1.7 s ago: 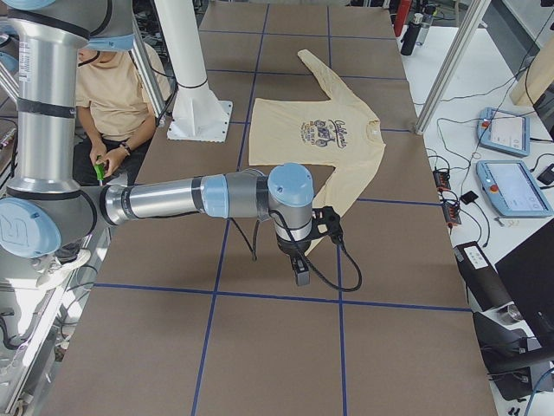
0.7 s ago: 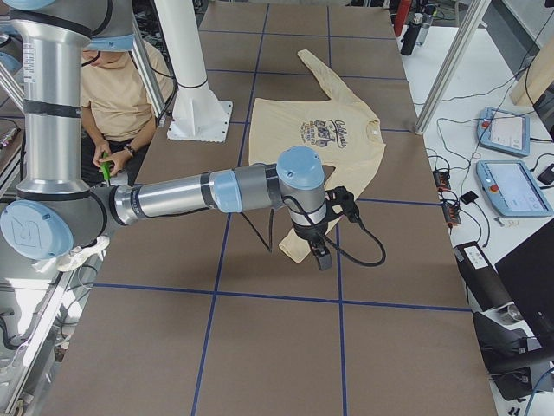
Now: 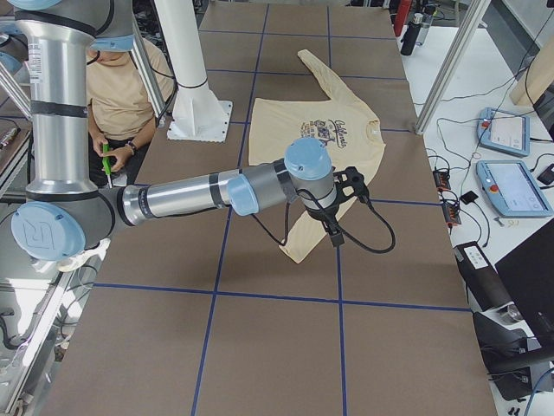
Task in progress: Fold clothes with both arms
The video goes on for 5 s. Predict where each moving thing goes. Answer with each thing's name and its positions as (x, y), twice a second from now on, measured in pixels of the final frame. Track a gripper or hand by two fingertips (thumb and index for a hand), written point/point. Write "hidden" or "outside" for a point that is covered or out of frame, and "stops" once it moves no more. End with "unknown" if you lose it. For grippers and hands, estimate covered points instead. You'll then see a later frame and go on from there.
hand on the right: (103, 155)/(111, 170) (105, 155)/(110, 170) (106, 156)/(110, 169) (108, 156)/(110, 169) (110, 156)/(112, 167) (107, 156)/(112, 166) (111, 157)/(114, 167) (114, 159)/(117, 168) (116, 160)/(118, 169) (117, 160)/(119, 169) (121, 118)/(119, 118)
robot's right gripper: (323, 213)/(336, 241) (320, 199)/(326, 224) (311, 226)/(314, 249) (309, 239)/(310, 261) (304, 246)/(305, 260) (297, 254)/(298, 267) (299, 253)/(300, 264) (302, 250)/(304, 261) (301, 252)/(303, 263) stops

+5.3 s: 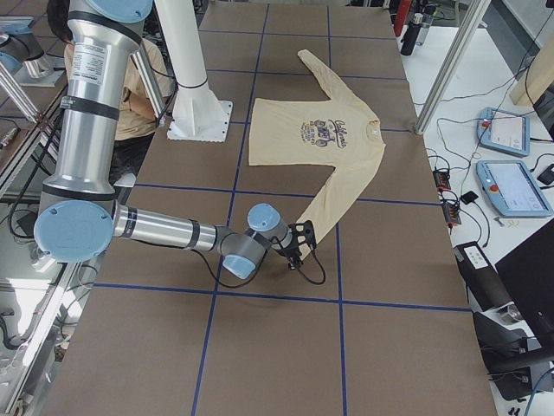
pale yellow long-sleeve shirt: (324, 144) (324, 144) (324, 144) (324, 143) (324, 141) (323, 136) (321, 130) (320, 127) stops
hand on the left: outside outside outside outside outside (83, 143)/(74, 148) (79, 136)/(72, 142) (77, 133)/(70, 139) (76, 133)/(70, 139) (79, 135)/(74, 141) (83, 136)/(77, 142)
hand on the right: (124, 90)/(119, 85) (124, 84)/(119, 78) (124, 78)/(119, 70) (123, 76)/(118, 68) (123, 76)/(118, 68) outside (114, 161)/(119, 170) (112, 111)/(110, 112) (108, 65)/(100, 60) (97, 58)/(85, 55) (94, 75)/(83, 74)
robot's right gripper: (299, 255)/(301, 264) (299, 256)/(300, 264) (298, 257)/(299, 265) (300, 257)/(300, 257) (314, 227)/(314, 227) (343, 154)/(343, 155) (355, 104)/(355, 105) (356, 80)/(356, 81) (345, 78)/(345, 79) (347, 72)/(346, 79) (354, 70)/(352, 84)

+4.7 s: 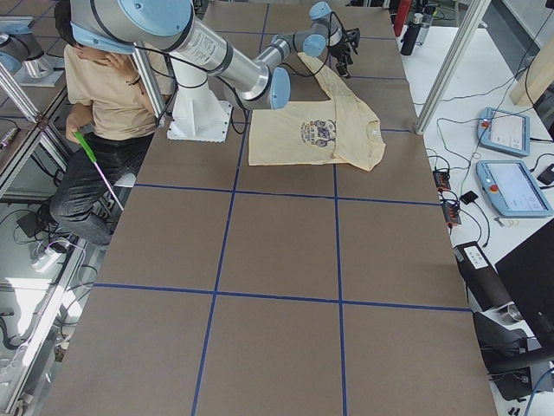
hand on the left: (80, 136)/(75, 142) (85, 137)/(79, 142) (89, 137)/(82, 142) (89, 128)/(83, 131) (78, 86)/(73, 82) (70, 55)/(66, 47) (70, 55)/(65, 45) (70, 55)/(66, 46) (71, 55)/(67, 47) outside outside
hand on the right: (92, 55)/(78, 52) (96, 91)/(87, 92) (100, 126)/(97, 131) (103, 153)/(104, 162) outside outside outside outside outside outside outside
robot's left gripper: outside (337, 2)/(329, 9) (326, 23)/(321, 29) (318, 33)/(315, 41) (313, 43)/(311, 49) (310, 48)/(308, 54) (308, 51)/(306, 56) (307, 51)/(305, 56) (306, 54)/(306, 55) (306, 52)/(306, 52) (314, 49)/(314, 49)
robot's right gripper: (350, 66)/(348, 78) (356, 79)/(355, 93) (348, 115)/(351, 131) (336, 151)/(344, 171) (331, 163)/(340, 185) stops

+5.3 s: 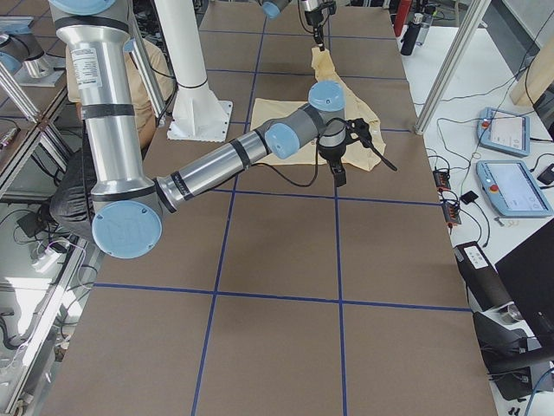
robot's left gripper: (322, 52)/(322, 52) (337, 67)/(337, 68) (352, 89)/(352, 90) (347, 116)/(347, 116) (349, 133)/(349, 133) (348, 131)/(357, 135) (338, 123)/(345, 130) (320, 95)/(321, 102) (300, 80)/(299, 86) (281, 85)/(279, 93) (265, 92)/(264, 100)
robot's right gripper: (330, 163)/(339, 185) (330, 163)/(339, 186) (331, 164)/(339, 186) (331, 164)/(339, 186) (331, 164)/(339, 186) (330, 163)/(339, 186) (332, 157)/(339, 180) (321, 142)/(324, 164) (288, 137)/(287, 156) (267, 139)/(265, 157) (265, 138)/(263, 156)

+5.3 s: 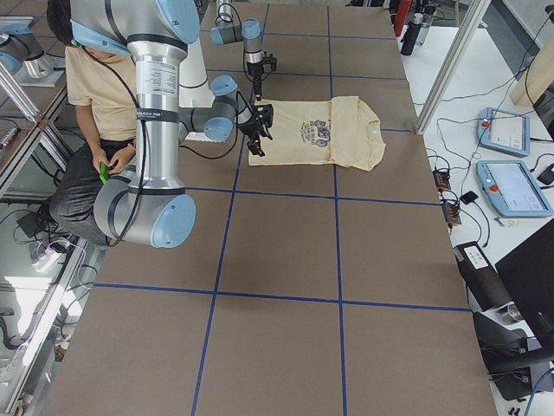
robot's right gripper: (265, 138)/(263, 155) (265, 137)/(263, 155) (265, 137)/(263, 155) (265, 137)/(263, 155) (265, 138)/(263, 155) (265, 140)/(263, 157) (265, 146)/(263, 163) (259, 151)/(258, 166) (253, 157)/(252, 167) stops

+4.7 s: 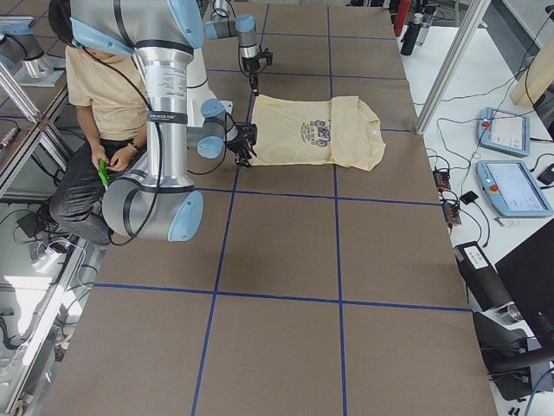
pale yellow long-sleeve shirt: (316, 133) (316, 132) (316, 132) (315, 128) (303, 125) (287, 122) (296, 125) (302, 127) (304, 127) stops
green-handled reacher stick: (109, 190) (109, 193) (109, 196) (104, 208) (75, 214) (36, 217) (64, 228) (86, 231) (96, 216) (105, 201) (112, 191)
hand on the left: (107, 162)/(99, 170) (108, 167)/(99, 175) (109, 172)/(100, 180) (106, 171)/(97, 178) (99, 170)/(89, 176) (90, 170)/(79, 174) (93, 172)/(82, 176) (96, 174)/(86, 178) (100, 173)/(91, 178) (104, 172)/(95, 178) (106, 171)/(98, 179)
robot's left gripper: (257, 97)/(257, 97) (257, 97)/(257, 97) (257, 97)/(257, 97) (256, 89)/(256, 89) (235, 68)/(235, 69) (231, 63)/(231, 63) (267, 72)/(267, 72) (289, 66)/(289, 66) (302, 76)/(302, 76) (315, 87)/(315, 87) (321, 88)/(321, 88)
robot's right gripper: (250, 159)/(249, 166) (251, 162)/(251, 162) (253, 160)/(253, 161) (252, 145)/(252, 145) (231, 121)/(230, 121) (231, 119)/(231, 119) (272, 131)/(272, 131) (306, 128)/(306, 129) (324, 131)/(324, 131) (333, 139)/(333, 139) (336, 144)/(336, 145)

